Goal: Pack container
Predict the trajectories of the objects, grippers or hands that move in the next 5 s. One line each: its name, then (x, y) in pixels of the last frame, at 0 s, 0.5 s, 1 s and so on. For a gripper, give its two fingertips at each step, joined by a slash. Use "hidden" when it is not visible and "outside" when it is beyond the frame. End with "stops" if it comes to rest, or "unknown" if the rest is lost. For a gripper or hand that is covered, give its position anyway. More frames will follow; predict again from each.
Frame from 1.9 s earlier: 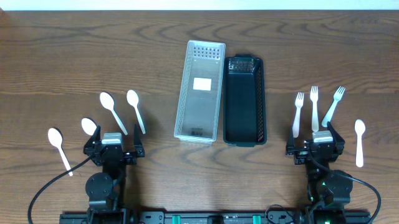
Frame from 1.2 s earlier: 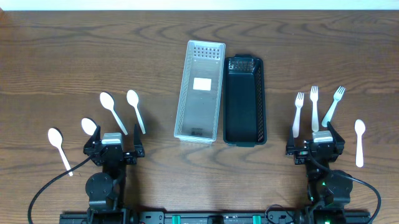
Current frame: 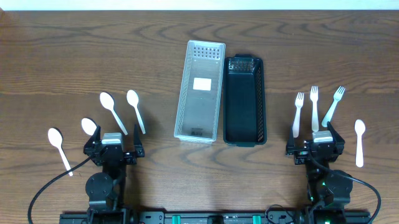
black plastic basket: (244, 101) (244, 101) (244, 101) (244, 101) (244, 101) (238, 101) (234, 101) (234, 101) (235, 101) (238, 101) (239, 101)
robot's left gripper: (100, 128)/(134, 126) (100, 127)/(133, 125) (105, 128)/(137, 124) (122, 96)/(151, 91) (151, 99)/(176, 102) (150, 100)/(151, 100) (147, 99)/(147, 99) (153, 106)/(154, 106) (168, 122)/(168, 122) (163, 123)/(174, 125) (123, 107)/(154, 107)
robot's right gripper: (291, 126)/(327, 123) (286, 126)/(321, 122) (286, 111)/(319, 108) (282, 96)/(303, 97) (281, 105)/(286, 105) (259, 114)/(264, 114) (257, 112)/(265, 112) (273, 111)/(279, 111) (274, 108)/(281, 108) (274, 109)/(286, 110) (298, 84)/(332, 89)

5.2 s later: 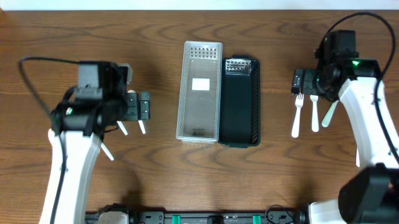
white plastic fork: (297, 114) (297, 114) (297, 114) (295, 114) (294, 115) (276, 91) (244, 86) (233, 108) (228, 110) stops
robot's right gripper: (295, 87)/(327, 91) (285, 104)/(313, 107) (283, 107)/(303, 110) (291, 110)/(296, 111) (293, 111)/(293, 111) (271, 72)/(271, 71) (242, 81)/(242, 81) (233, 99)/(245, 98) (296, 42)/(331, 49) (302, 91)/(330, 99) (296, 100)/(323, 106)

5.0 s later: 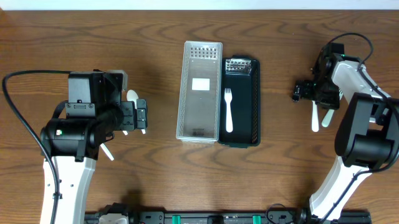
white plastic fork: (314, 109) (312, 109) (309, 108) (295, 89) (272, 88) (251, 100) (238, 107) stops
robot's right gripper: (296, 100)/(323, 106) (303, 103)/(314, 105) (308, 104)/(310, 105) (292, 77)/(294, 78) (243, 72)/(245, 72) (230, 95)/(245, 94) (322, 48)/(348, 56) (327, 92)/(350, 103) (320, 101)/(341, 112) (321, 103)/(335, 110) (323, 99)/(336, 106)

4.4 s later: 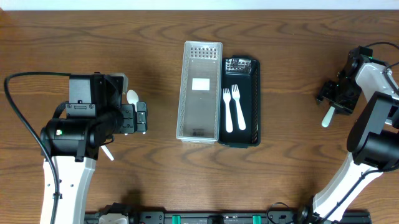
pale blue plastic fork: (333, 106) (333, 107) (333, 107) (334, 107) (329, 102) (301, 85) (256, 91) (234, 106) stops
robot's right gripper: (320, 103)/(336, 111) (322, 99)/(336, 106) (327, 100)/(337, 105) (335, 103)/(337, 104) (333, 103)/(335, 104) (297, 57)/(299, 57) (240, 73)/(242, 73) (232, 88)/(245, 87) (317, 58)/(343, 65) (362, 100)/(390, 115) (352, 119)/(378, 134)

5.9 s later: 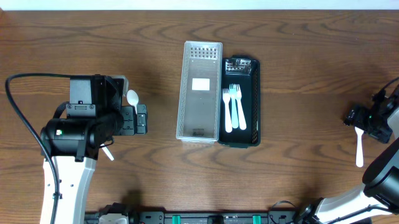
white plastic spoon: (360, 142) (360, 142) (360, 142) (356, 141) (355, 141) (355, 139) (309, 117) (264, 96) (241, 101) (236, 112) (234, 113)
robot's left gripper: (111, 115)/(145, 115) (111, 115)/(145, 115) (111, 115)/(145, 115) (111, 115)/(145, 115) (111, 115)/(145, 115) (111, 116)/(145, 115) (111, 116)/(145, 116) (111, 116)/(145, 116) (111, 117)/(145, 117) (111, 119)/(145, 119) (106, 100)/(140, 95)
robot's right gripper: (348, 120)/(374, 133) (346, 122)/(371, 133) (351, 124)/(366, 130) (354, 125)/(363, 129) (355, 125)/(363, 129) (356, 124)/(363, 128) (345, 97)/(354, 101) (259, 53)/(269, 53) (231, 92)/(239, 92) (221, 88)/(249, 87) (284, 51)/(321, 55)

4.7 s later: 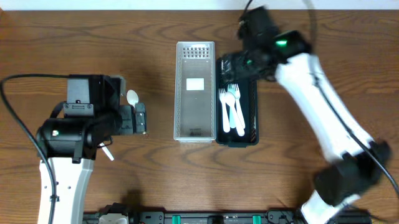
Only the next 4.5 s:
white plastic spoon: (137, 111) (137, 111) (137, 111) (137, 111) (136, 111) (137, 116) (159, 99) (178, 91) (188, 99) (198, 107)
robot's left gripper: (108, 115)/(142, 113) (115, 99)/(146, 95) (124, 112)/(151, 105) (123, 117)/(149, 110) (130, 115)/(139, 112) (135, 115)/(136, 114) (154, 92)/(154, 92) (191, 89)/(192, 89) (186, 100)/(198, 104) (123, 72)/(157, 74)
robot's right gripper: (229, 65)/(261, 63) (307, 57)/(345, 65) (305, 69)/(341, 75) (304, 71)/(341, 77) stops

